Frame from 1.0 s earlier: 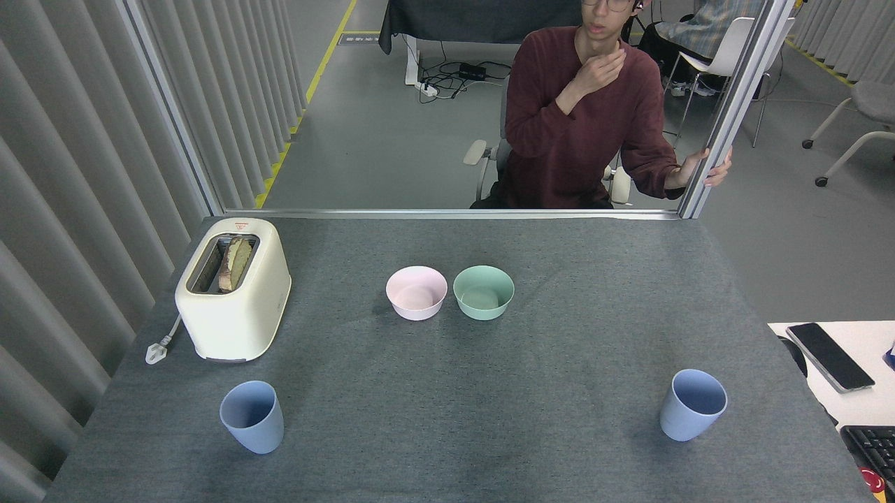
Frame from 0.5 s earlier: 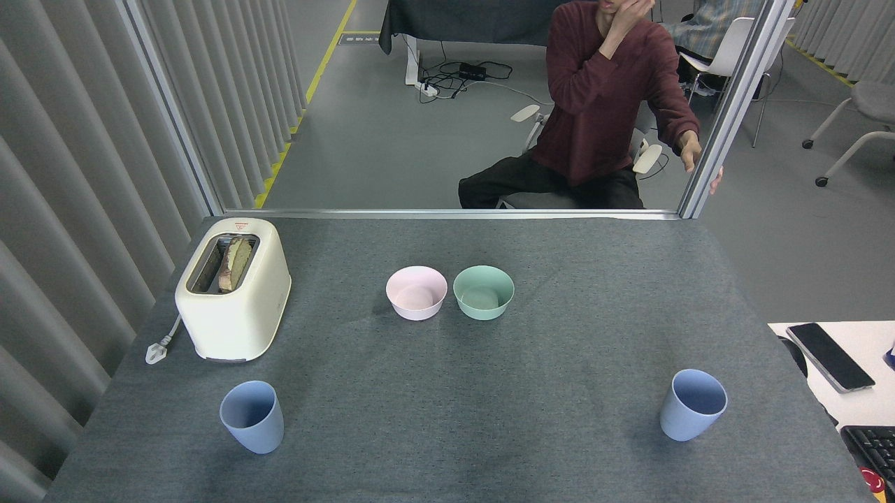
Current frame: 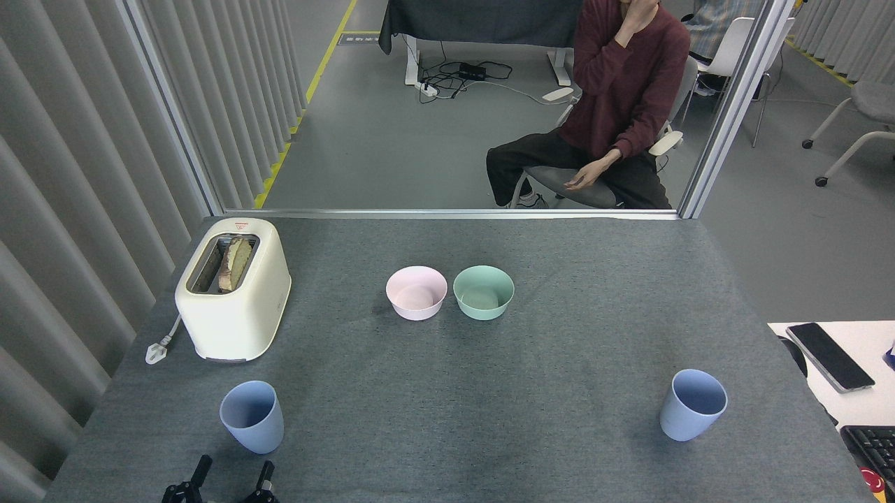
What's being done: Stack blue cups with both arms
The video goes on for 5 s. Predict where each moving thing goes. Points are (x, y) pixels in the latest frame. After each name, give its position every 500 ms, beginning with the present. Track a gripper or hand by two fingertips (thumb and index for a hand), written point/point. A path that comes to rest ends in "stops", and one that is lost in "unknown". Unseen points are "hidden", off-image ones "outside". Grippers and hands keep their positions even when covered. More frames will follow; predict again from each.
blue cup: (253, 416) (253, 416) (324, 397) (467, 431) (503, 466) (502, 473) stops
human hand on the left: (638, 4)/(653, 0) (654, 4)/(668, 0) (661, 5)/(675, 0) (663, 10)/(676, 5) (652, 37)/(657, 36) (593, 135)/(589, 143) (595, 150)/(590, 160) stops
human hand on the right: (569, 180)/(565, 190) (586, 162)/(582, 169) (593, 158)/(591, 165) stops
robot's left gripper: (207, 453)/(264, 457) (222, 422)/(276, 425) (290, 385)/(311, 390) (477, 416)/(501, 439) (487, 438)/(526, 480) (483, 445)/(527, 492) (451, 448)/(494, 493) (319, 443)/(368, 472) (194, 439)/(250, 442) (170, 471)/(228, 470) (169, 472)/(227, 471)
robot's right gripper: outside outside outside outside outside outside outside outside (750, 459)/(687, 450) (748, 421)/(689, 412) (712, 385)/(673, 381)

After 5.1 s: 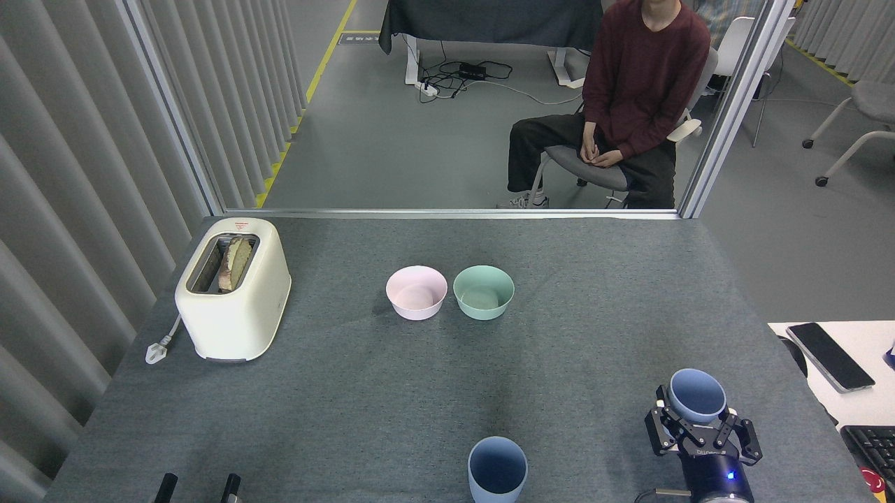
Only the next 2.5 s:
blue cup: (692, 404) (646, 409) (513, 431) (511, 444) (506, 459) (501, 462)
robot's right gripper: (706, 384)/(674, 381) (653, 383)/(621, 392) (510, 399)/(476, 418) (522, 412)/(486, 432) (539, 425)/(480, 458) (564, 391)/(500, 418)

